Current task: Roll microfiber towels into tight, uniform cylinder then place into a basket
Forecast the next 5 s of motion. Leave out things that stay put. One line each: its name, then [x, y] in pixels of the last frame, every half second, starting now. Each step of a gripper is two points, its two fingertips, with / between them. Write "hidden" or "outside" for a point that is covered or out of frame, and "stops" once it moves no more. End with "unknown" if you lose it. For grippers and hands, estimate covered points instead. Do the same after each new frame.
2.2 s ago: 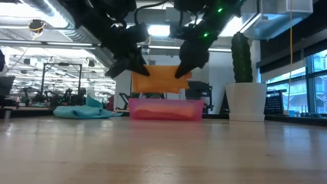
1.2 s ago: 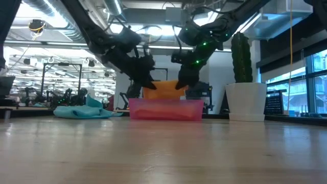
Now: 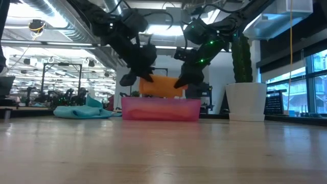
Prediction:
orange microfiber towel: [162, 86] [160, 90] [159, 91] [159, 97] [159, 100] stops
robot's left gripper: [151, 79]/[151, 80] [148, 87]/[148, 87] [148, 85]/[147, 86] [147, 95]/[146, 96] [147, 95]/[144, 99] [148, 86]/[144, 91] [146, 90]/[141, 94] [144, 91]/[139, 95] [147, 88]/[141, 94] [153, 70]/[150, 72] [150, 83]/[149, 86]
robot's right gripper: [178, 88]/[178, 87] [178, 92]/[178, 91] [177, 91]/[177, 90] [176, 103]/[176, 102] [179, 107]/[178, 104] [185, 95]/[183, 90] [183, 89]/[181, 85] [169, 79]/[169, 79] [170, 95]/[170, 95] [172, 97]/[172, 97] [169, 92]/[169, 92]

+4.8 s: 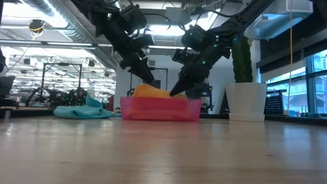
orange microfiber towel: [157, 98] [156, 102] [155, 102] [155, 103] [155, 105] [155, 104] stops
robot's left gripper: [152, 79]/[151, 82] [144, 91]/[142, 95] [148, 86]/[146, 90] [146, 95]/[144, 100] [144, 98]/[142, 102] [144, 88]/[143, 93] [146, 61]/[146, 64] [133, 42]/[134, 41] [126, 42]/[129, 38] [129, 48]/[133, 45] [130, 48]/[133, 44]
robot's right gripper: [171, 95]/[171, 95] [170, 92]/[170, 92] [176, 99]/[176, 99] [177, 100]/[177, 100] [177, 111]/[177, 111] [176, 106]/[176, 106] [176, 96]/[176, 96] [177, 77]/[177, 77] [166, 92]/[166, 92] [159, 102]/[159, 102] [155, 97]/[155, 97]

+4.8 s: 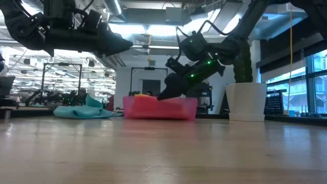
teal microfiber towel: [85, 110] [85, 110] [85, 110] [85, 110] [85, 110] [85, 110] [85, 110] [85, 111] [89, 110] [97, 107] [112, 103]
robot's left gripper: [129, 47]/[133, 44] [131, 56]/[132, 52] [122, 78]/[123, 73] [117, 76]/[122, 74] [95, 91]/[103, 93] [89, 103]/[96, 104] [89, 101]/[97, 103] [88, 111]/[94, 114] [90, 112]/[91, 112] [111, 81]/[111, 81] [125, 68]/[125, 68]
robot's right gripper: [158, 98]/[158, 98] [153, 92]/[154, 92] [175, 94]/[175, 94] [182, 94]/[182, 94] [182, 98]/[182, 98] [177, 91]/[176, 91] [177, 91]/[176, 91] [177, 91]/[176, 91] [177, 91]/[176, 91] [177, 91]/[176, 91] [174, 83]/[173, 84]

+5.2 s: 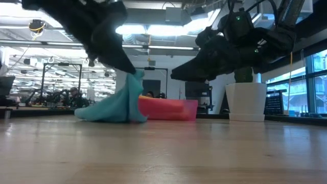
teal microfiber towel: [117, 104] [124, 116] [127, 116] [127, 116] [127, 116] [127, 116] [127, 116] [127, 116] [127, 116] [127, 116] [124, 110]
robot's left gripper: [135, 71]/[135, 71] [154, 110]/[154, 110] [166, 80]/[170, 78] [113, 83]/[117, 85] [116, 97]/[117, 97] [109, 104]/[108, 102] [110, 106]/[109, 105] [111, 107]/[110, 106] [109, 116]/[109, 115] [113, 104]/[113, 104] [118, 78]/[118, 78]
robot's right gripper: [172, 72]/[171, 76] [174, 87]/[172, 89] [174, 88]/[173, 91] [175, 92]/[174, 94] [176, 93]/[175, 96] [177, 94]/[175, 96] [174, 91]/[172, 93] stops

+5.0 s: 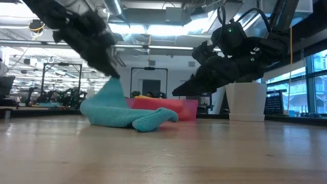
teal microfiber towel: [124, 110] [121, 99] [130, 87] [133, 85] [134, 84] [133, 82] [132, 80] [130, 78] [154, 55] [161, 61] [160, 69]
robot's left gripper: [118, 78]/[118, 78] [121, 50]/[121, 50] [121, 6]/[121, 6] [121, 7]/[121, 7] outside [115, 3]/[115, 3] outside outside outside [112, 3]/[112, 3] [108, 10]/[108, 10]
robot's right gripper: [174, 92]/[173, 94] [176, 88]/[173, 93] [162, 71]/[159, 77] [172, 65]/[163, 77] [184, 84]/[172, 94] [183, 85]/[176, 91] [184, 94]/[181, 96] [188, 79]/[188, 79] [202, 21]/[202, 21] [216, 21]/[216, 21] [233, 45]/[232, 45]

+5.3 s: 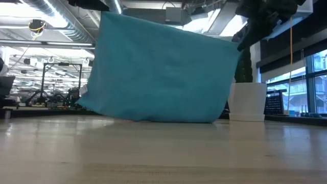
teal microfiber towel: [159, 73] [159, 68] [165, 76] [176, 87] [180, 93] [178, 103] [176, 114] [174, 123] [174, 123] [178, 124] [187, 125]
robot's left gripper: [108, 10]/[108, 10] [112, 2]/[112, 2] [107, 16]/[107, 16] [82, 42]/[82, 42] [55, 57]/[55, 57] [88, 75]/[88, 75] [97, 93]/[97, 93] [101, 89]/[101, 92] [132, 77]/[132, 77] [104, 122]/[105, 124] [111, 121]/[110, 125]
robot's right gripper: [239, 49]/[238, 49] [227, 34]/[227, 34] [234, 38]/[234, 38] [293, 66]/[293, 66] [324, 54]/[323, 54] [259, 91]/[258, 91] [249, 115]/[249, 115] [245, 114]/[243, 113] [240, 100]/[238, 100] [250, 120]/[248, 120] [280, 134]/[279, 135]

